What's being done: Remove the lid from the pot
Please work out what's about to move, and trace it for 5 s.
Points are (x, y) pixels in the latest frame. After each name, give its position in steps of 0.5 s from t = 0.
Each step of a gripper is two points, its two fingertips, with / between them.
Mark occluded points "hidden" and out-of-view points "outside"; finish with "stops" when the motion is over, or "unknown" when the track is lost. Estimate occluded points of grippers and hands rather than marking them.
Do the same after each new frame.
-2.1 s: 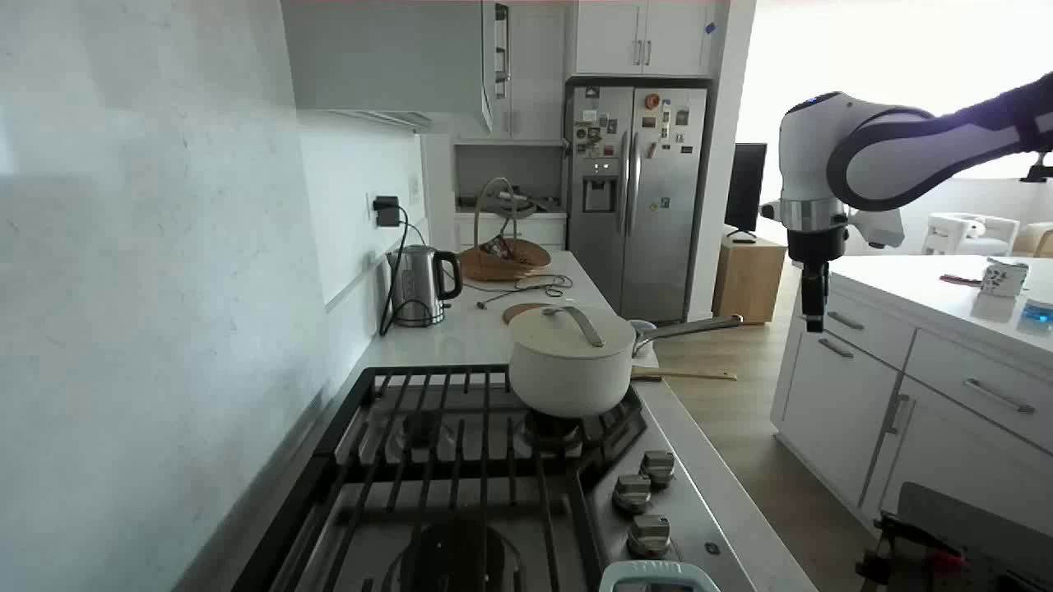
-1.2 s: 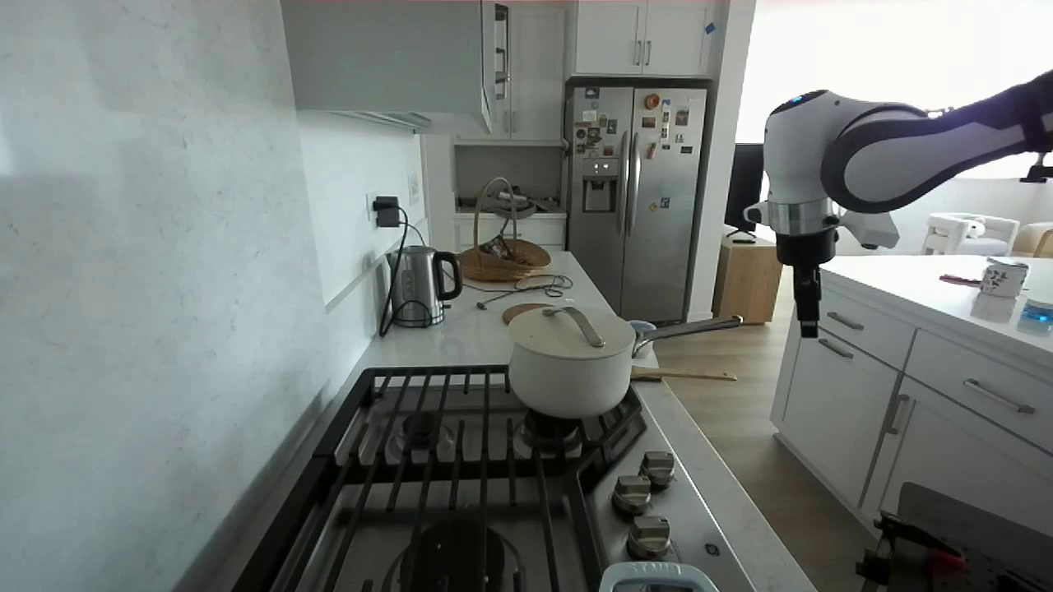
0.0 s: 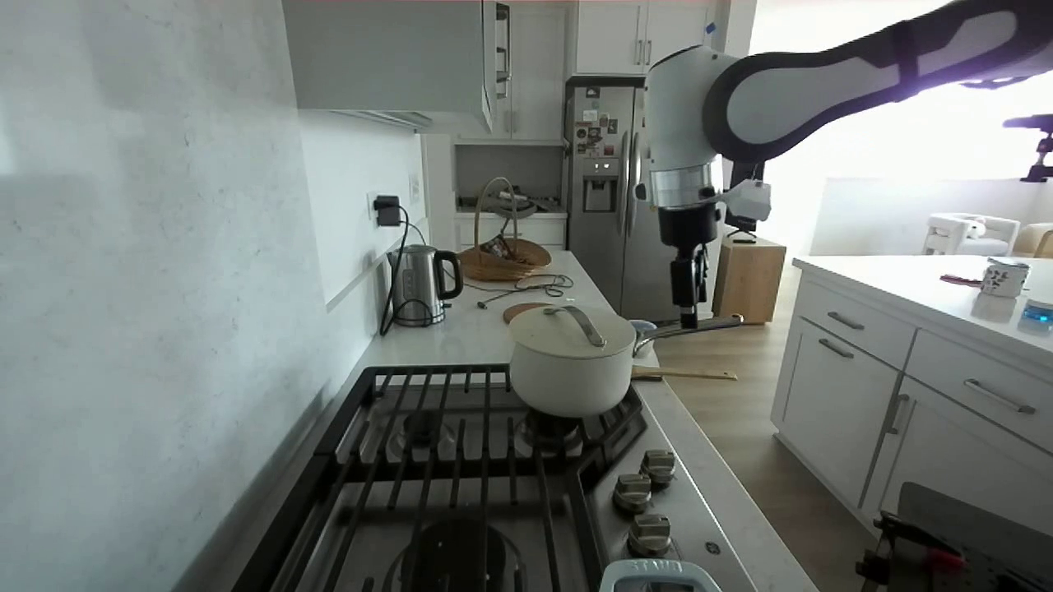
white pot lid: (573, 331) (573, 331) (573, 331) (573, 331) (573, 331) (573, 331) (573, 331) (572, 331) (571, 331) (568, 329) (553, 318)
gripper: (696, 304)/(688, 328) (636, 302)/(618, 322) (616, 288)/(585, 306) (614, 291)/(580, 307) (610, 297)/(563, 308) (611, 302)/(564, 312) (601, 309)/(555, 319) (579, 319)/(553, 324) (575, 319)/(563, 321) (574, 318)/(562, 320) (557, 304)/(544, 306)

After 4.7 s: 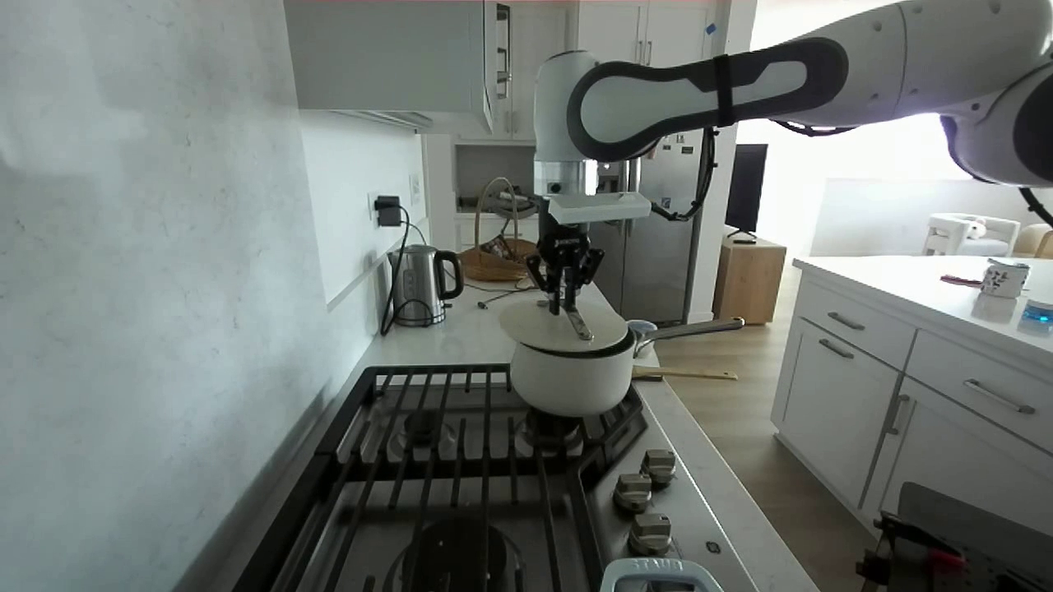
white pot lid: (563, 324) (545, 315) (533, 321) (522, 340) (509, 366) (494, 394) (485, 416) (478, 422) (466, 434) (469, 448) (473, 457)
gripper: (567, 311)/(554, 314) (550, 300)/(537, 302) (538, 306)/(524, 309) (527, 323)/(512, 328) (511, 348)/(497, 353) (494, 377)/(479, 385) (490, 395)/(475, 403) (482, 398)/(468, 406) (471, 414)/(457, 422) (474, 427)/(460, 435) (477, 436)/(463, 445)

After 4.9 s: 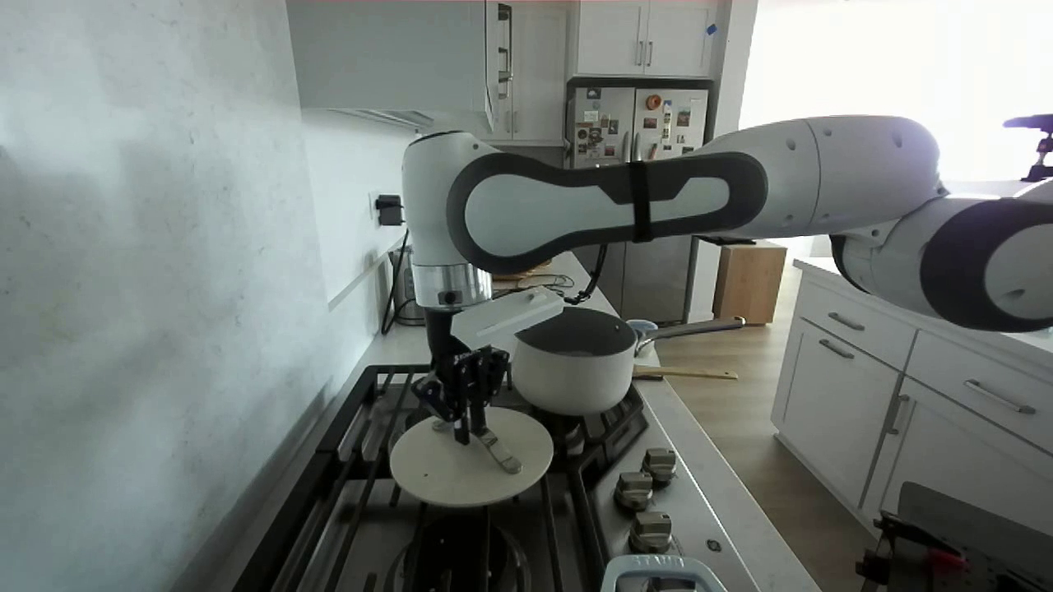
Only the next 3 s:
gripper: (476, 434)/(462, 442) (478, 442)/(464, 450) (478, 443)/(465, 452) (483, 439)/(460, 454) (490, 402)/(439, 430) (485, 360)/(431, 382) (481, 322)/(423, 338)

